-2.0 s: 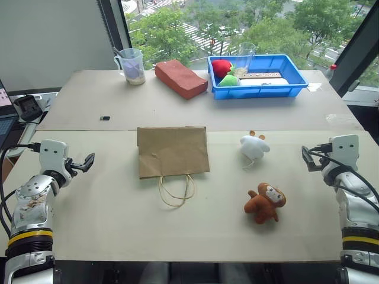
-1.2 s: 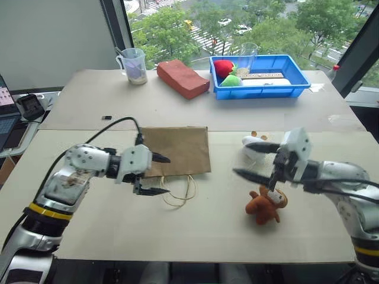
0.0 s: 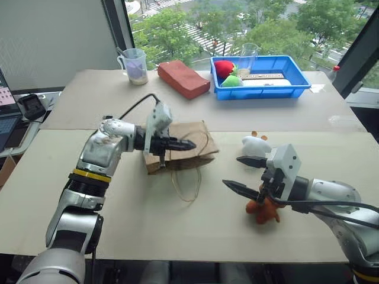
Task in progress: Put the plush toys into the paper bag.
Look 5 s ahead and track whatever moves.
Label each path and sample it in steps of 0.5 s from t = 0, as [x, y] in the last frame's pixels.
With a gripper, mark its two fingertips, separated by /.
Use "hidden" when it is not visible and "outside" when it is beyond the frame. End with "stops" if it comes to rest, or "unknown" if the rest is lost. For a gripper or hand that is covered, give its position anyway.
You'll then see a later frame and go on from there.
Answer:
brown paper bag: [179, 148] [178, 145] [175, 144] [167, 134] [163, 136] [163, 135] [167, 139] [168, 142] [166, 144] [161, 145] [162, 144]
brown plush monkey: [265, 203] [265, 203] [265, 203] [265, 203] [265, 203] [266, 203] [266, 203] [246, 191] [194, 160] [172, 150] [169, 151]
left gripper: [196, 146]/[194, 144] [194, 134]/[192, 131] [189, 106]/[188, 104] [174, 68]/[172, 65] [173, 82]/[171, 80] [180, 103]/[178, 101] [181, 112]/[180, 110] [184, 115]/[182, 113] [190, 113]/[188, 111] [190, 113]/[188, 110] [186, 112]/[184, 110]
right gripper: [222, 180]/[236, 159] [194, 156]/[195, 154] [182, 161]/[184, 159] [183, 160]/[185, 158] [182, 151]/[186, 147] [199, 152]/[206, 145] [245, 188]/[256, 177] [245, 188]/[254, 180] [195, 156]/[201, 152] [193, 145]/[201, 140] [220, 147]/[234, 139]

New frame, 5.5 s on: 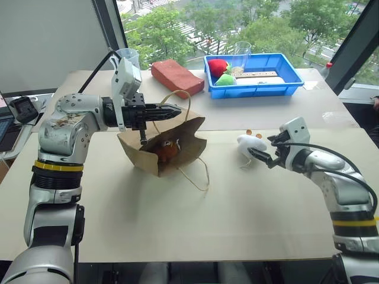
brown paper bag: [162, 143] [164, 143] [162, 143] [163, 143] [161, 144] [159, 144] [163, 143] [176, 141] [195, 139] [189, 145] [189, 143]
brown plush monkey: [165, 151] [166, 151] [165, 151] [164, 151] [161, 152] [158, 153] [163, 152] [169, 150] hidden hidden hidden
white plush mouse: [254, 147] [255, 145] [215, 153] [191, 156] [184, 155] [179, 155] [186, 151] [191, 146] hidden hidden hidden
left gripper: [182, 111]/[180, 109] [182, 112]/[181, 109] [181, 112]/[179, 110] [184, 112]/[182, 110] [185, 113]/[183, 110] [185, 114]/[184, 111] [187, 112]/[185, 109] [193, 97]/[191, 95] [204, 82]/[202, 81] [192, 114]/[189, 107] [173, 129]/[162, 105]
right gripper: [248, 149]/[266, 138] [247, 149]/[259, 141] [212, 156]/[219, 151] [189, 160]/[200, 151] [183, 159]/[198, 145] [182, 188]/[195, 169] [186, 181]/[193, 175] [201, 153]/[203, 150] [203, 121]/[206, 119] [195, 133]/[198, 131] [197, 132]/[200, 130]

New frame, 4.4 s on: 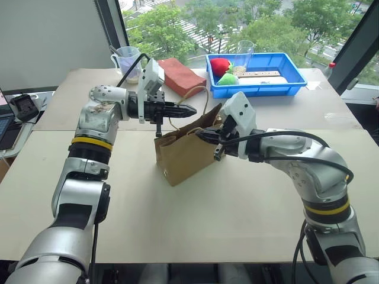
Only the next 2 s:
brown paper bag: [189, 146] [188, 143] [193, 143] [195, 142] [197, 139]
left gripper: [197, 112]/[195, 109] [172, 124]/[161, 99] [178, 150]/[164, 129] [184, 149]/[173, 141] [184, 142]/[181, 140]
right gripper: [195, 134]/[197, 131] [197, 133]/[200, 130] [197, 131]/[200, 129] [197, 131]/[200, 129] [201, 132]/[211, 120]

